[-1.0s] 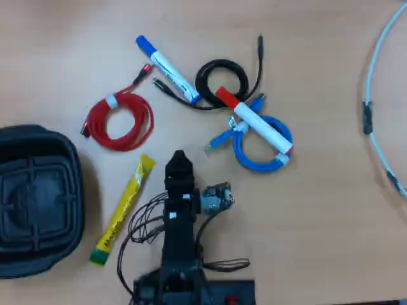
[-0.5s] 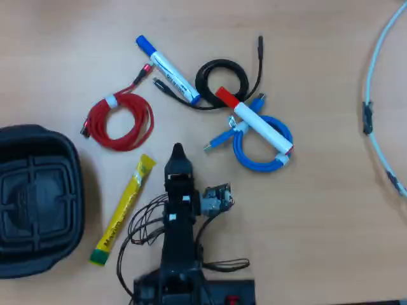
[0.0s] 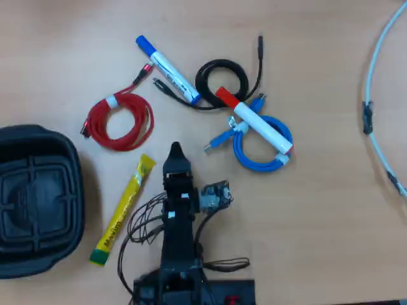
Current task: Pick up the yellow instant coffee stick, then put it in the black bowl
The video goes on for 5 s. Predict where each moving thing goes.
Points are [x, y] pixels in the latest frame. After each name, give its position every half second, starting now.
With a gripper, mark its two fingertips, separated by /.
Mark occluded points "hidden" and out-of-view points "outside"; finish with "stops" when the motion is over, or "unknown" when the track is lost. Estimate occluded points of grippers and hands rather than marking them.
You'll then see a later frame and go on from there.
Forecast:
yellow instant coffee stick: [123, 210] [123, 210] [123, 210] [123, 210] [122, 210] [122, 210] [114, 208] [123, 212] [126, 216] [110, 217] [78, 213]
gripper: [172, 156]/[177, 188] [145, 164]/[164, 194] [118, 186]/[150, 204] [100, 196]/[134, 205] [91, 213]/[126, 214] [97, 212]/[129, 214] [118, 205]/[124, 206] [127, 204]/[127, 204] [136, 208]/[136, 208] [113, 210]/[113, 210] [70, 195]/[70, 195]

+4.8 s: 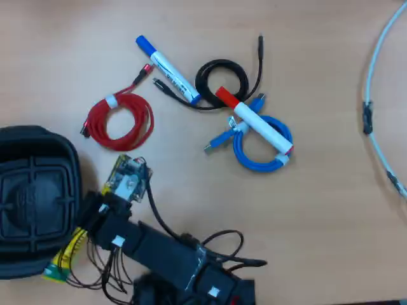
yellow instant coffee stick: [90, 217] [60, 207] [30, 196] [15, 190] [18, 193] [27, 197] stops
gripper: [88, 202]/[88, 202] [35, 183]/[35, 183] outside [2, 180]/[2, 180] outside/[7, 182] [10, 186]/[38, 194] [2, 184]/[34, 194] [41, 173]/[72, 185] [130, 170]/[148, 192] [163, 180]/[168, 205] [187, 185]/[185, 209]

